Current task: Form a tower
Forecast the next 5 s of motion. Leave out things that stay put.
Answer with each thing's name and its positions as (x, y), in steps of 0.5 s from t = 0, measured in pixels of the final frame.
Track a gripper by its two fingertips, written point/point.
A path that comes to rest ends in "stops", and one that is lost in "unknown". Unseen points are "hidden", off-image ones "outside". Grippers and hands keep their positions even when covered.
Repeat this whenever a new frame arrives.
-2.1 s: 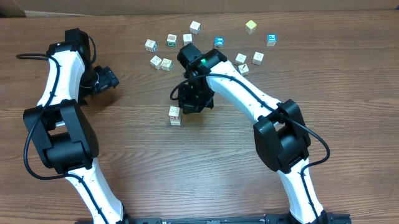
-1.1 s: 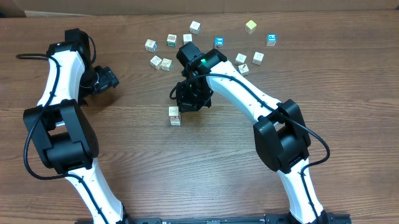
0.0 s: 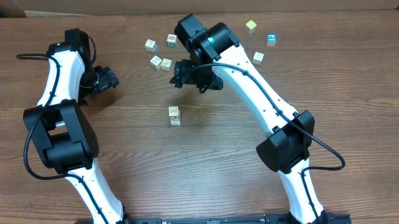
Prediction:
robot's right gripper: (181, 86)/(207, 87) (157, 109)/(180, 104) (163, 111)/(182, 107) (166, 109)/(183, 105) (174, 108)/(185, 107) (172, 110)/(183, 109) (171, 111)/(181, 110) (171, 111)/(181, 111) (169, 111)/(183, 111) (171, 114)/(183, 114) (172, 113)/(181, 113)

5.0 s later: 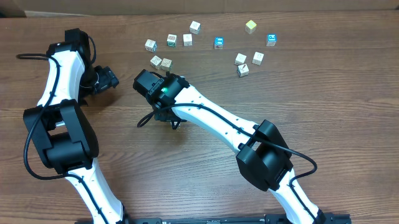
robot's right gripper: (172, 113)/(181, 113) (172, 113)/(180, 113) (171, 113)/(182, 113) (173, 113)/(180, 113) (171, 112)/(183, 113) (173, 112)/(181, 112) (165, 109)/(186, 109) (201, 57)/(223, 58) (248, 37)/(268, 39) (239, 62)/(259, 64) (227, 74)/(245, 74)

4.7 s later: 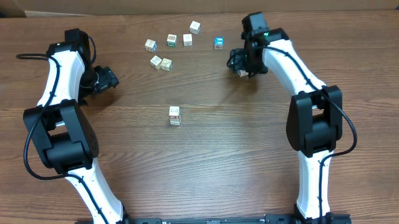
wooden block with yellow side: (243, 70) hidden hidden hidden hidden hidden hidden hidden hidden hidden (210, 90)
robot's right gripper: (232, 68)/(252, 69) (228, 77)/(246, 76) (227, 71)/(247, 68) (226, 78)/(246, 75) (199, 91)/(216, 86) (217, 89)/(238, 83) (223, 73)/(241, 71) (226, 68)/(238, 66) (228, 69)/(238, 67) (230, 70)/(236, 69) (215, 79)/(221, 77)

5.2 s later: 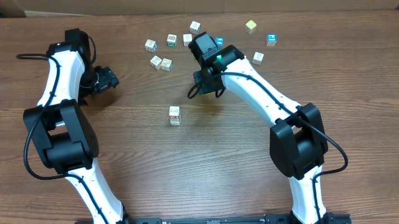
wooden block with yellow side: (210, 90) (211, 100) (210, 104) (209, 105) (209, 105) (210, 107) (214, 109) (215, 110) (216, 111) (216, 111) (205, 82)
robot's right gripper: (207, 86)/(213, 85) (207, 97)/(215, 96) (195, 98)/(222, 92) (198, 95)/(225, 100) (205, 100)/(220, 105) (210, 103)/(220, 107) (213, 107)/(221, 109) (214, 108)/(221, 110) (213, 109)/(223, 111) (215, 109)/(221, 111) (204, 81)/(211, 82)

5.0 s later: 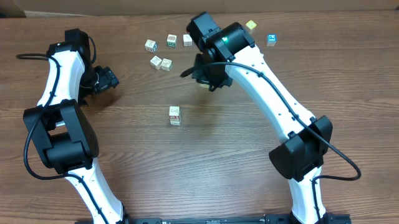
wooden block with yellow side: (205, 82) hidden hidden hidden hidden hidden hidden hidden hidden hidden (174, 109)
robot's right gripper: (204, 81)/(211, 82) (178, 100)/(185, 100) (171, 107)/(177, 106) (172, 105)/(178, 105) (174, 107)/(180, 107) (174, 108)/(180, 108) (173, 108)/(180, 108) (173, 109)/(180, 109) (171, 109)/(181, 109) (159, 104)/(184, 104) (208, 82)/(237, 88)

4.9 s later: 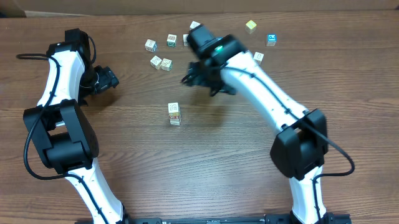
robot's left gripper: (88, 104)/(113, 89) (88, 96)/(112, 81) (102, 92)/(112, 86) (126, 73)/(154, 69) (155, 84)/(187, 84) (157, 103)/(189, 104) (157, 97)/(190, 97) (158, 110)/(187, 111) (163, 114)/(190, 116) stops
robot's right gripper: (198, 84)/(227, 89) (249, 74)/(277, 83) (301, 62)/(326, 79) (309, 58)/(333, 76) stops

